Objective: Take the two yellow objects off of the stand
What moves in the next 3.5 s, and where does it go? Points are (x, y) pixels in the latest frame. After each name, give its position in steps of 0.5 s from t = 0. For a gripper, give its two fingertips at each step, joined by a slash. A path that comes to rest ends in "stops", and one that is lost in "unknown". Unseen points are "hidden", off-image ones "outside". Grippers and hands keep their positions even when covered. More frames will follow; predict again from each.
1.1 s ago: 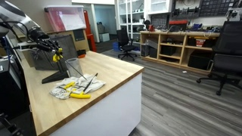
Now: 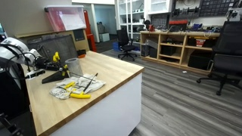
thin yellow-handled hex key: (73, 74) (73, 77) (75, 82) stops
gripper: (66, 71)/(67, 71) (63, 73)/(64, 72) (53, 70)/(57, 69) (39, 62)/(44, 59) (31, 54)/(35, 51) (25, 40)/(26, 42) (30, 31)/(25, 35) (31, 25)/(24, 29)

